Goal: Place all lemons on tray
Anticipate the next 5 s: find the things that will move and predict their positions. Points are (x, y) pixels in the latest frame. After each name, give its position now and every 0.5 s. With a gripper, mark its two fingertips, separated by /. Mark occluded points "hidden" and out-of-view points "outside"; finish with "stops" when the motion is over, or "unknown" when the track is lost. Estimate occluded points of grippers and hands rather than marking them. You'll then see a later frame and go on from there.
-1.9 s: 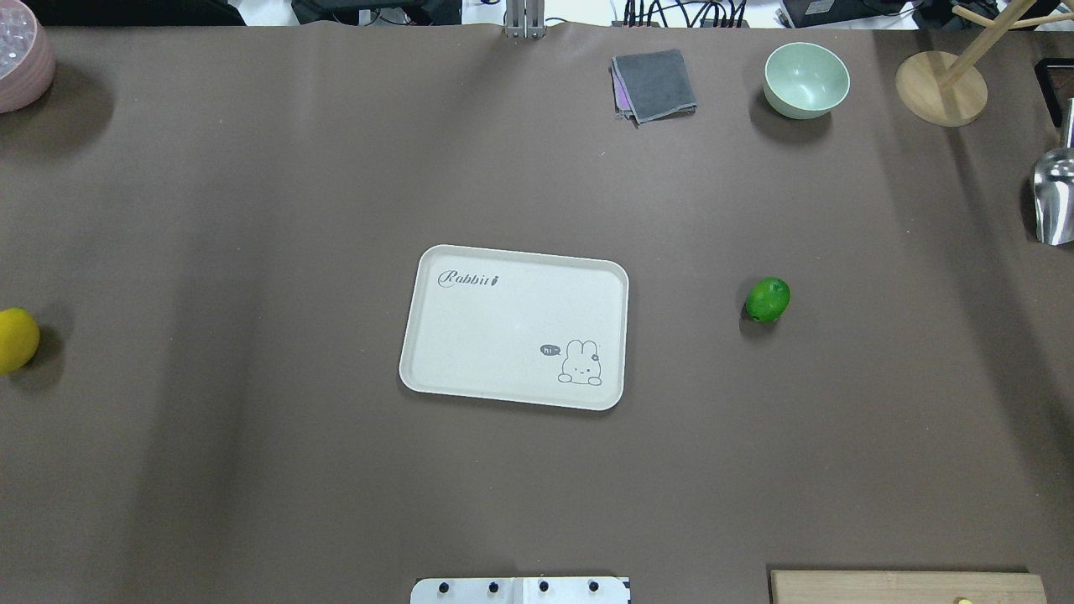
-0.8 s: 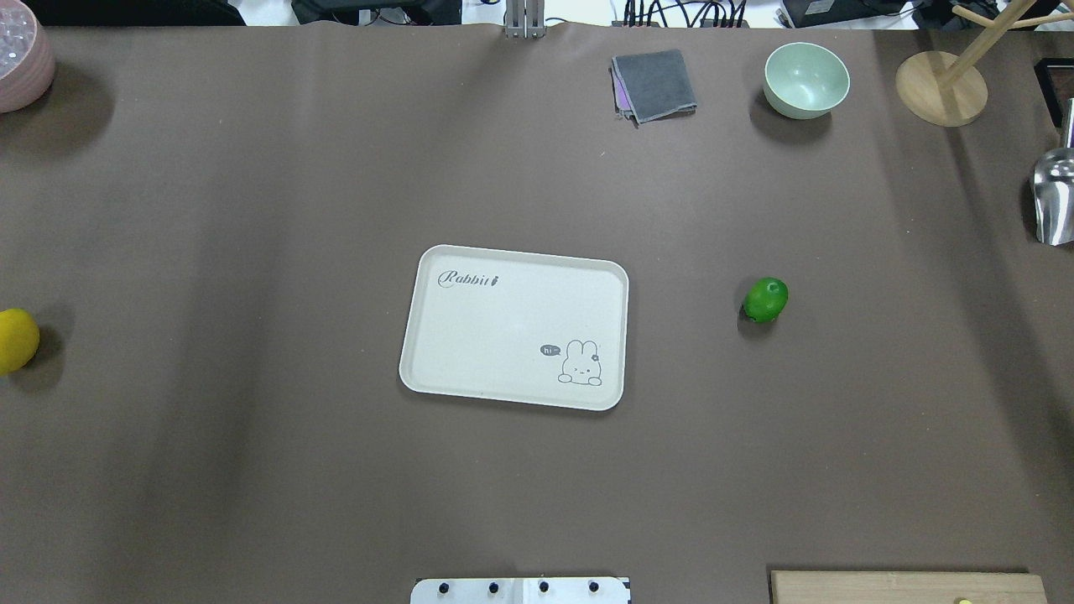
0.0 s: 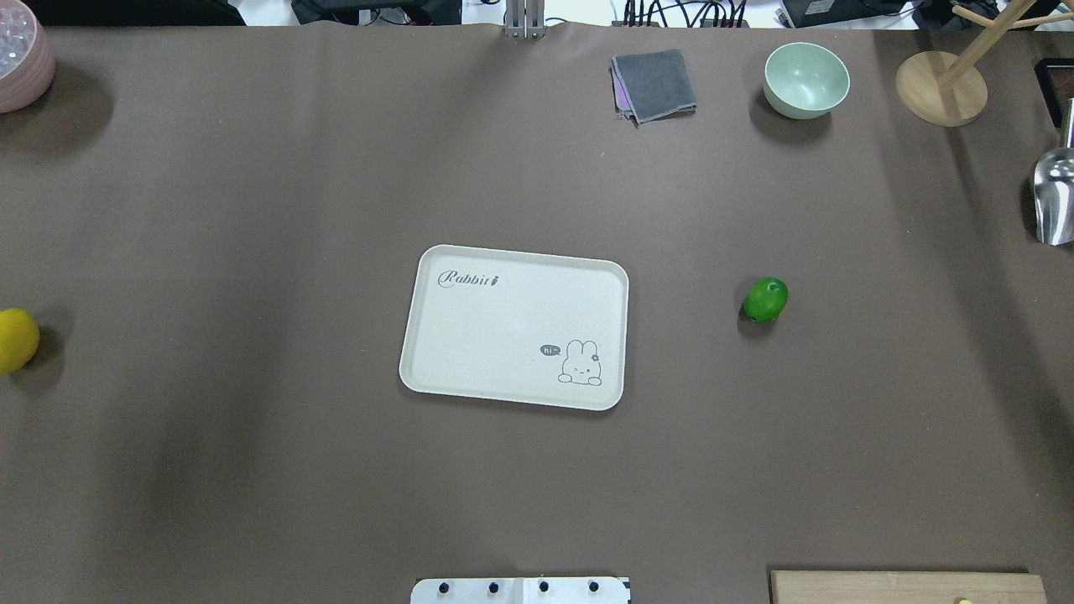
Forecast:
yellow lemon: (12, 341) (12, 341) (12, 341) (12, 341) (12, 341) (18, 338) (52, 309) (101, 251) (143, 204) (167, 176) (165, 169)
green lemon: (767, 299) (767, 299) (767, 299) (767, 299) (767, 299) (767, 299) (767, 299) (767, 299) (765, 302) (757, 300) (738, 285)
robot's left gripper: outside outside outside/(3, 297) outside/(26, 312) outside/(20, 321) outside/(22, 320) (29, 292)/(66, 291) (75, 230)/(115, 229) (123, 180)/(165, 179) (152, 146)/(196, 144) (155, 135)/(200, 132)
robot's right gripper: outside outside (972, 231)/(1040, 244) (863, 247)/(929, 262) (779, 267)/(843, 276) (755, 277)/(817, 283) (748, 282)/(808, 286) (738, 287)/(796, 291) (735, 297)/(787, 299) (744, 305)/(783, 308) (732, 292)/(772, 297)

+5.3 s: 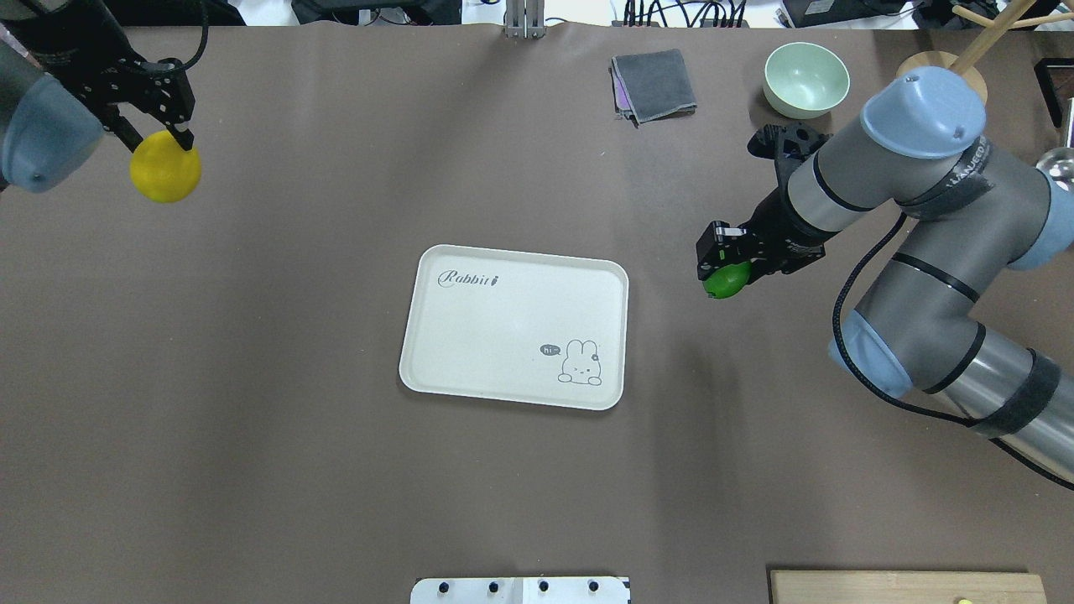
yellow lemon: (164, 166) (138, 188) (127, 191) (162, 192) (251, 204) (346, 225) (414, 252) (451, 274) (460, 289) stops
green lemon: (728, 277) (663, 285) (611, 303) (576, 302) (545, 289) (545, 286) (542, 290) stops
robot's left gripper: (138, 147)/(184, 144) (108, 168)/(155, 166) (100, 170)/(147, 167) (129, 170)/(175, 165) (225, 189)/(268, 178) (327, 215)/(367, 204) (402, 247)/(440, 238) (434, 263)/(470, 255) (435, 276)/(473, 268) (405, 254)/(468, 238) (257, 246)/(324, 235)
robot's right gripper: (700, 275)/(741, 279) (631, 285)/(671, 282) (586, 299)/(626, 294) (567, 302)/(626, 293) (587, 288)/(646, 281) (638, 271)/(697, 268) (722, 289)/(779, 280) (807, 323)/(866, 309) (919, 324)/(980, 310) (1014, 312)/outside outside

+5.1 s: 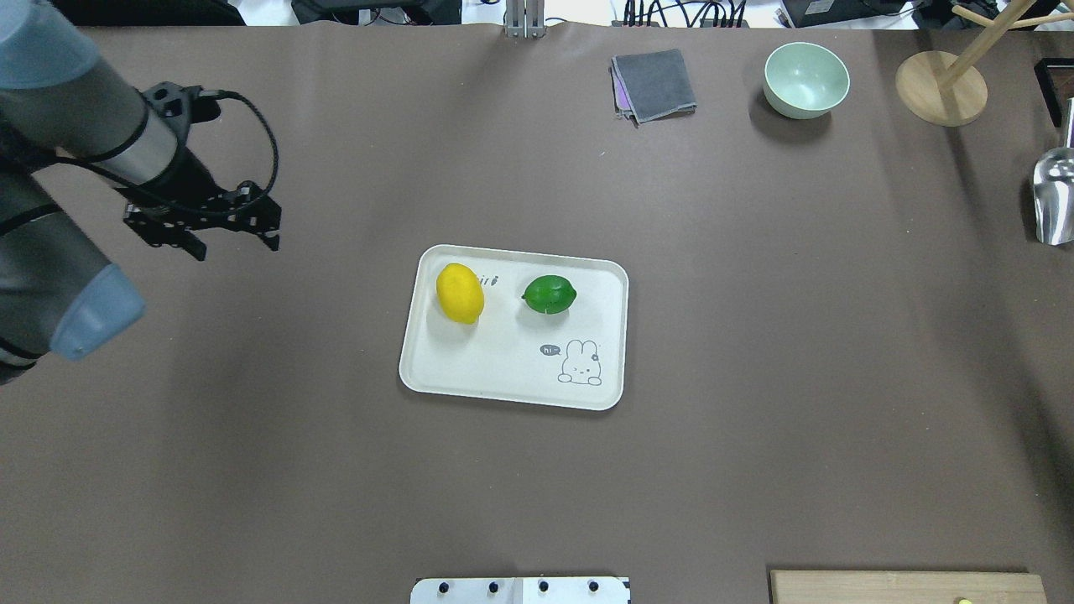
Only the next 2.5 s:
robot's left gripper: (211, 251)/(278, 243) (18, 277)/(88, 275) outside outside outside outside

